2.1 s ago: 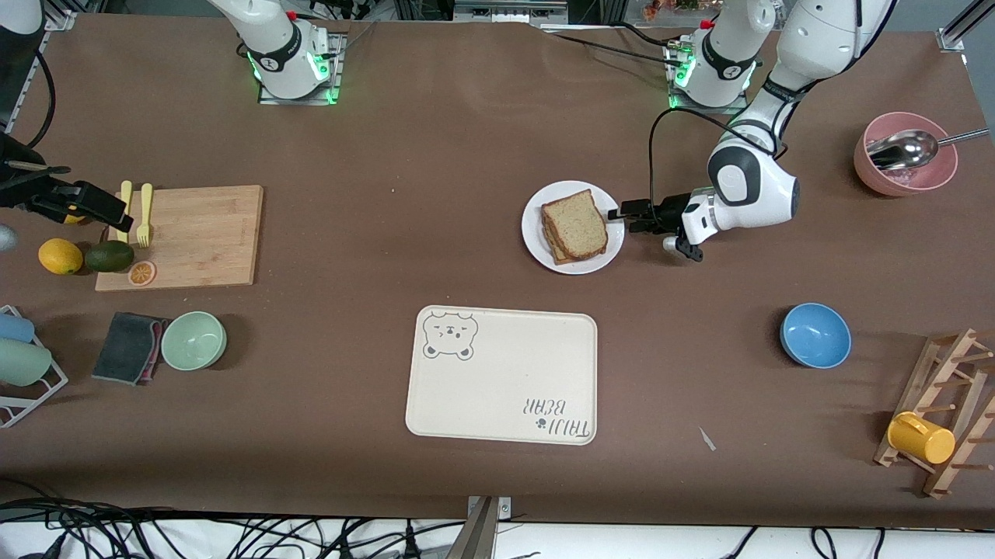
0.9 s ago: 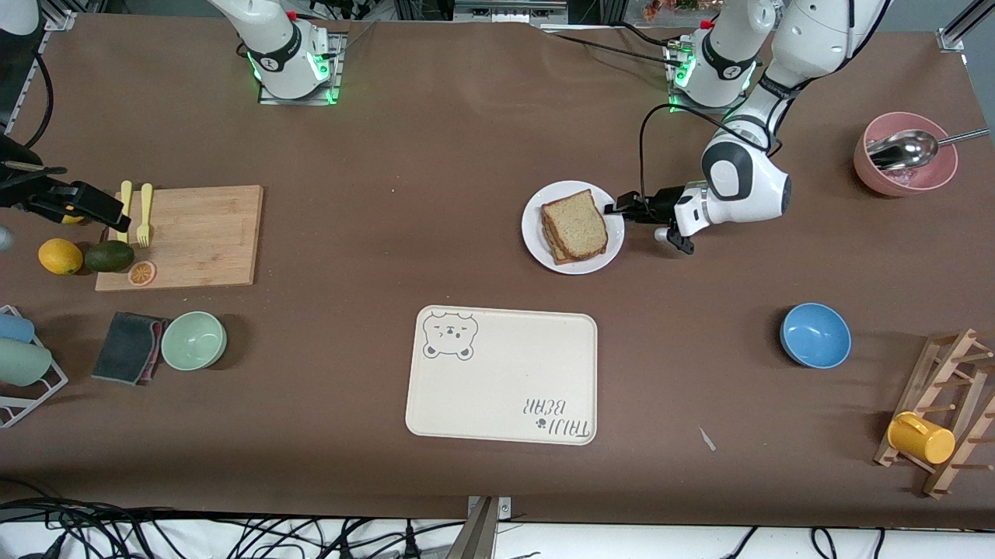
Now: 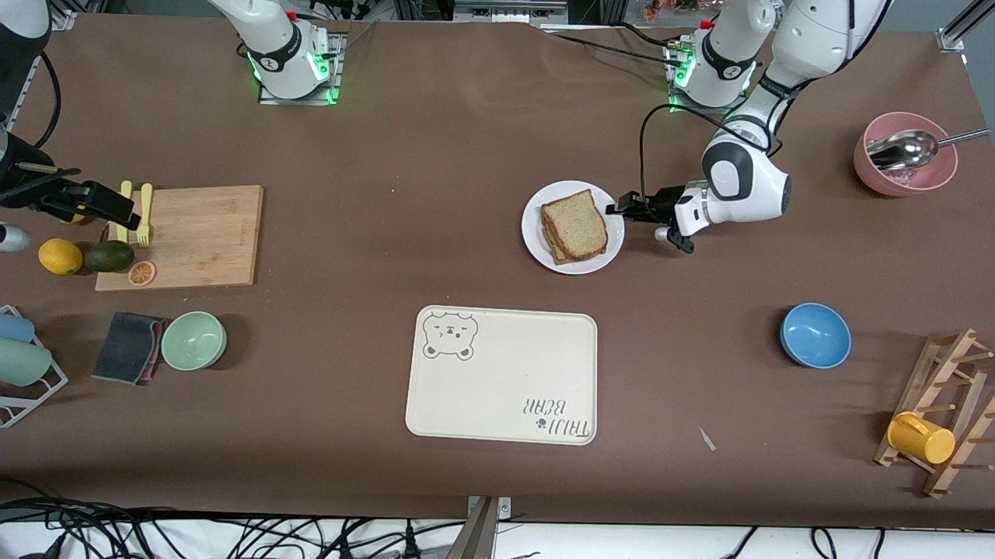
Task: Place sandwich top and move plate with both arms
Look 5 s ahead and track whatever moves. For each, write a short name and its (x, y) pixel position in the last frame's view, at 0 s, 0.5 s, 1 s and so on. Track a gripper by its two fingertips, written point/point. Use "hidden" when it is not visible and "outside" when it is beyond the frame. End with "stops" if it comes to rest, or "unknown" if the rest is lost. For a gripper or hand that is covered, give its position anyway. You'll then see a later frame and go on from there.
white round plate: (572, 227) (571, 226) (571, 225) (571, 225) (573, 227) (571, 259) (559, 292) (537, 329) (522, 365) (515, 373) (514, 373)
brown bread sandwich: (574, 227) (572, 225) (571, 222) (571, 223) (573, 225) (569, 259) (559, 292) (537, 329) (524, 367) (515, 374) (514, 375)
robot's left gripper: (606, 210)/(611, 213) (607, 210)/(610, 213) (607, 210)/(608, 211) (607, 210)/(608, 211) (610, 212)/(611, 212) (610, 245)/(611, 245) (601, 272)/(601, 273) (577, 309)/(578, 309) (561, 341)/(562, 341) (549, 347)/(550, 347) (550, 350)/(555, 349)
robot's right gripper: (75, 215)/(134, 223) (78, 216)/(137, 224) (73, 216)/(132, 224) (68, 217)/(127, 223) (62, 216)/(122, 222) (63, 216)/(123, 222) (66, 217)/(126, 222) (67, 220)/(128, 226) (72, 226)/(132, 231) (87, 237)/(146, 242) (80, 232)/(138, 241)

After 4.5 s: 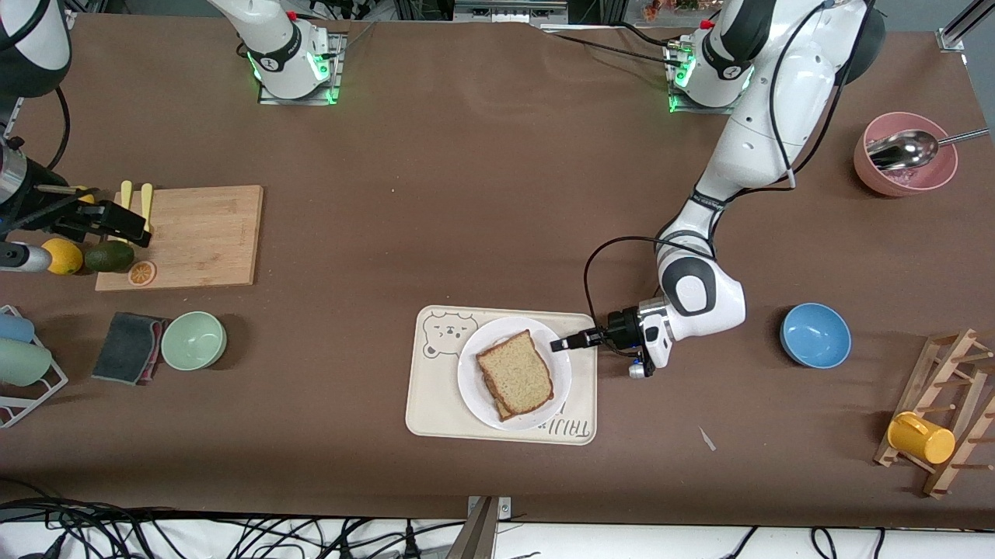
robot's left gripper: (550, 347)/(551, 346) (550, 350)/(554, 349) (570, 351)/(577, 349) (619, 317)/(630, 316) (685, 259)/(707, 261) (750, 235)/(784, 238) (801, 198)/(846, 200) (811, 183)/(869, 185) stops
robot's right gripper: (86, 236)/(145, 241) (82, 233)/(140, 242) (71, 208)/(130, 219) stops

